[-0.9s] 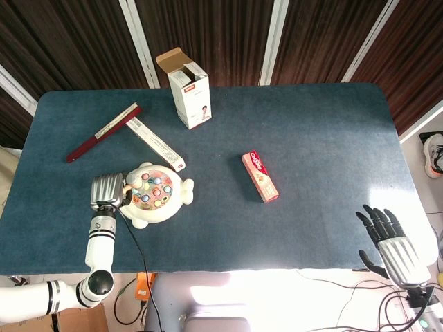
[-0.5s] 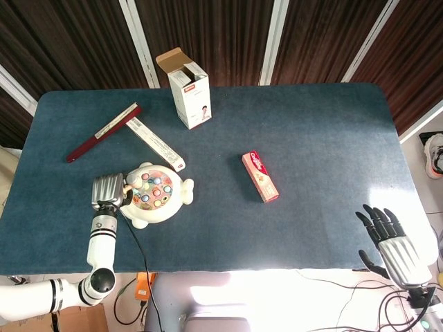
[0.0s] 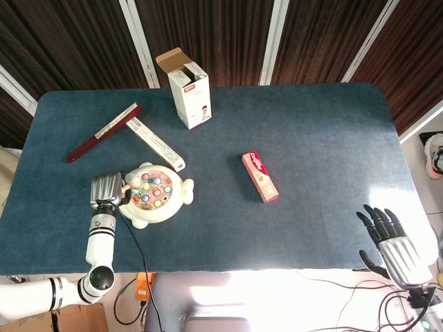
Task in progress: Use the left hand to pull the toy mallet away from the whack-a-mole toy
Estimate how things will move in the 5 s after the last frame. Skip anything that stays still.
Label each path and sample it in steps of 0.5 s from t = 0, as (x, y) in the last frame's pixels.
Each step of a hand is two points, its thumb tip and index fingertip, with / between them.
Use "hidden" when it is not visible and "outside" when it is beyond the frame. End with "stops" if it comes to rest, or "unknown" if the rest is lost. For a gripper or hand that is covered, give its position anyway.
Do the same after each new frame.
toy mallet: (125, 187) (123, 189) (127, 187) (134, 186) (136, 187) (133, 187) (119, 190) (98, 205) (85, 216) (81, 219) (80, 221)
left robot hand: (129, 191)/(122, 183) (126, 193)/(119, 185) (129, 191)/(123, 183) (137, 189)/(131, 181) (138, 190)/(133, 182) (135, 191)/(130, 183) (122, 194)/(115, 185) (101, 209)/(94, 200) (88, 219)/(81, 209) (85, 222)/(78, 212) (83, 224)/(79, 212)

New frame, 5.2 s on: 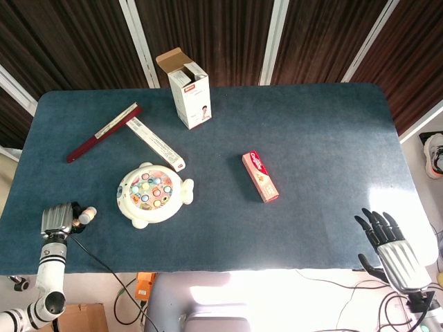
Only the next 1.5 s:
left robot hand: (83, 225)/(80, 212) (82, 224)/(82, 210) (83, 218)/(78, 205) (83, 219)/(77, 199)

